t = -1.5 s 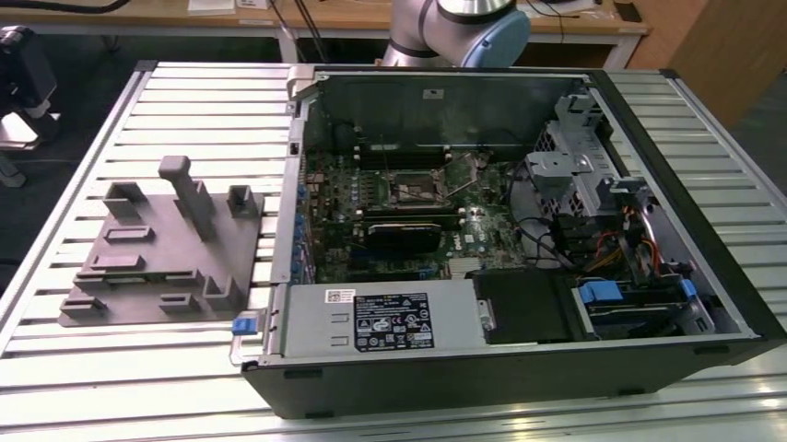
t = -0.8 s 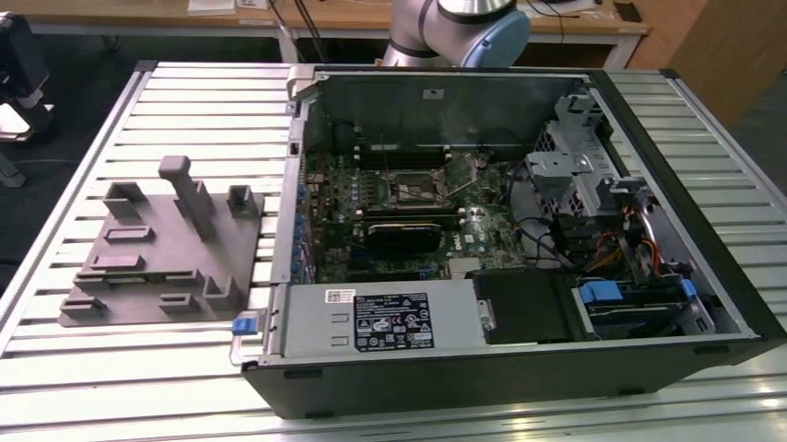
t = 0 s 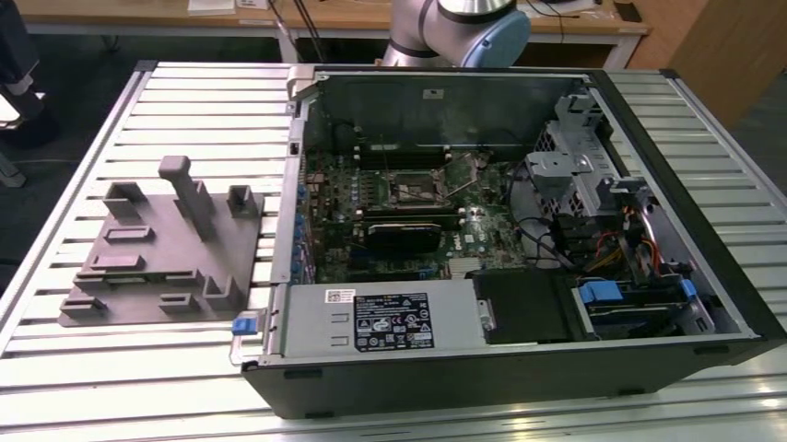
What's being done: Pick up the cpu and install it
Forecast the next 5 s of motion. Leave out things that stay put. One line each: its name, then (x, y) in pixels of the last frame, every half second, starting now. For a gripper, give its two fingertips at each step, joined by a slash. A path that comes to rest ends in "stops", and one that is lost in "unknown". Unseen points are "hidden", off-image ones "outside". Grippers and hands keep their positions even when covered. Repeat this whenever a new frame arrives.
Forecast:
silver square CPU: (0, 109) (0, 104) (0, 98) hidden hidden hidden hidden hidden (0, 72) (4, 72) (11, 72)
gripper: (43, 128)/outside (38, 120)/outside (32, 113)/outside (26, 106)/outside (20, 98)/outside (17, 94)/outside (18, 94)/outside (28, 94)/outside (39, 94)/outside (49, 94)/outside (59, 94)/(7, 93)

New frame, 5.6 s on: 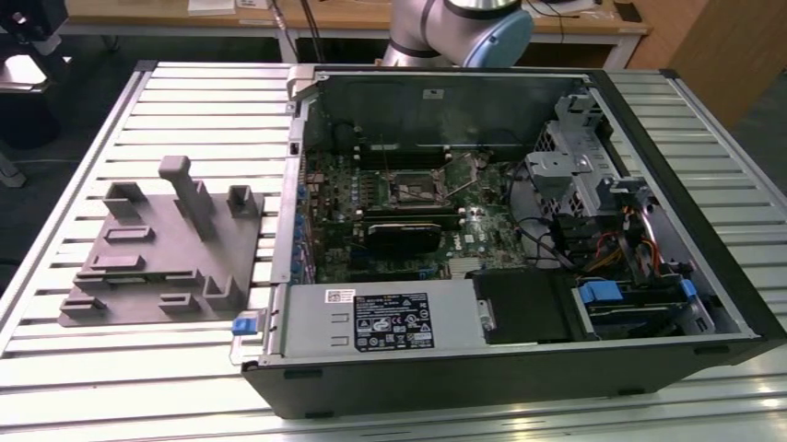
silver square CPU: (21, 72) (30, 72) (40, 73) (50, 73) (60, 73) (71, 74) (80, 74) (89, 74) (99, 74) (109, 74) (120, 74)
gripper: (70, 94)/(18, 93) (80, 94)/(28, 93) (89, 94)/(37, 93) (99, 93)/(47, 93) (109, 93)/(57, 93) (118, 93)/(67, 93) (128, 93)/(77, 92) (136, 93)/(85, 92) (144, 93)/(93, 92) (153, 93)/(103, 92) (164, 93)/(113, 92)

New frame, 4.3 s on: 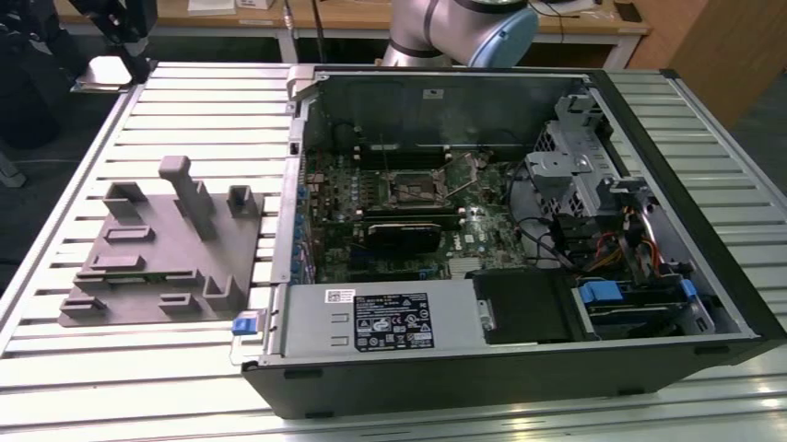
silver square CPU: (105, 74) (116, 74) (127, 74) (138, 74) (150, 74) (162, 74) (175, 74) (186, 74) (196, 74) (208, 74) (221, 74)
gripper: (149, 93)/(99, 92) (160, 93)/(109, 92) (170, 93)/(120, 92) (181, 93)/(131, 92) (192, 93)/(142, 92) (203, 93)/(153, 92) (214, 93)/(164, 92) (225, 93)/(175, 92) (235, 93)/(185, 92) (245, 93)/(196, 92) (257, 93)/(208, 92)

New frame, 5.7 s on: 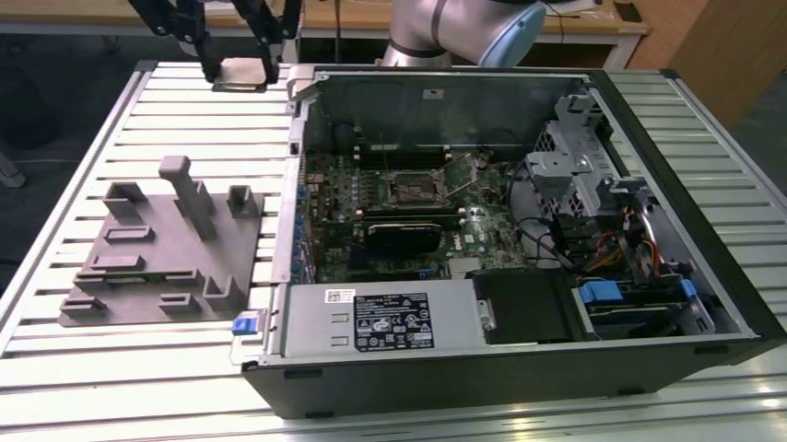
silver square CPU: (241, 74) (252, 74) (264, 74) (275, 74) (288, 74) (302, 74) (315, 74) (330, 74) (342, 74) (355, 74) (368, 74)
gripper: (274, 92)/(225, 92) (286, 92)/(237, 92) (297, 92)/(249, 91) (309, 92)/(261, 91) (321, 92)/(273, 91) (333, 92)/(285, 91) (345, 92)/(298, 91) (358, 92)/(310, 91) (370, 92)/(323, 91) (383, 92)/(335, 91) (396, 92)/(349, 91)

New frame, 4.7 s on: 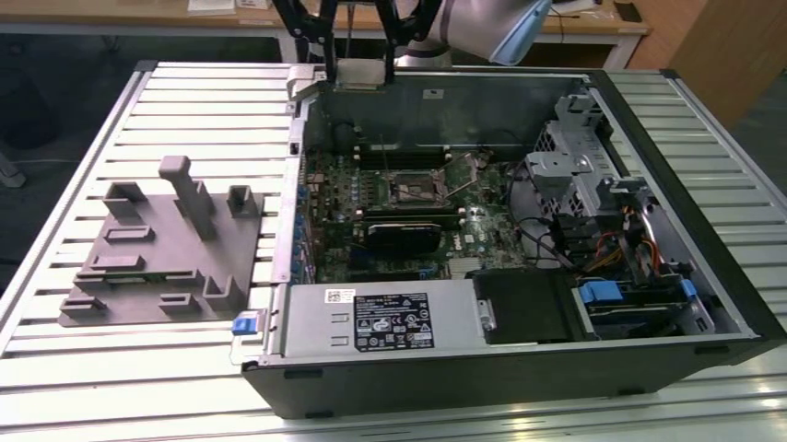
silver square CPU: (360, 74) (374, 74) (387, 74) (401, 75) (414, 76) (423, 80) (432, 83) (434, 91) (435, 100) (435, 107) (434, 114)
gripper: (388, 92)/(341, 91) (401, 92)/(354, 91) (412, 92)/(366, 91) (424, 92)/(377, 91) (437, 92)/(390, 91) (448, 92)/(402, 92) (453, 99)/(407, 98) (455, 107)/(411, 106) (456, 114)/(413, 114) (456, 121)/(413, 121) (455, 128)/(412, 128)

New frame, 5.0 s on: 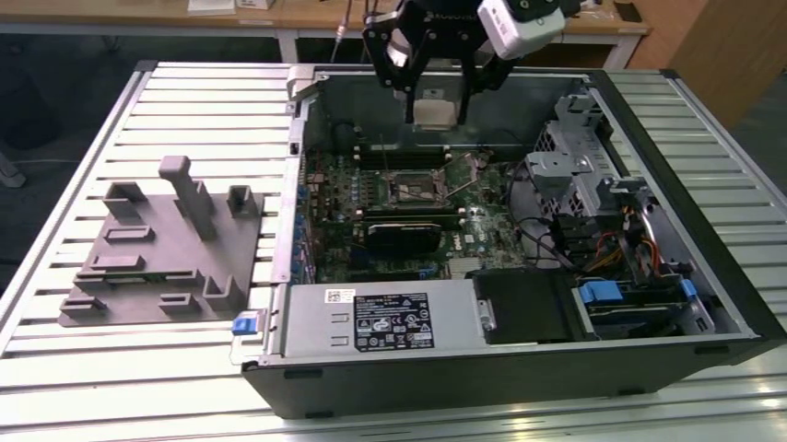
silver square CPU: (434, 114) (433, 122) (432, 133) (430, 144) (429, 150) (429, 155) (428, 159) stops
gripper: (455, 128)/(412, 128) (453, 135)/(412, 134) (452, 141)/(411, 141) (449, 155)/(410, 155) (448, 161)/(409, 161) (447, 166)/(408, 166) (446, 171)/(408, 170) (445, 173)/(408, 172) (443, 173)/(407, 173) (440, 172)/(405, 171) (438, 169)/(404, 168)

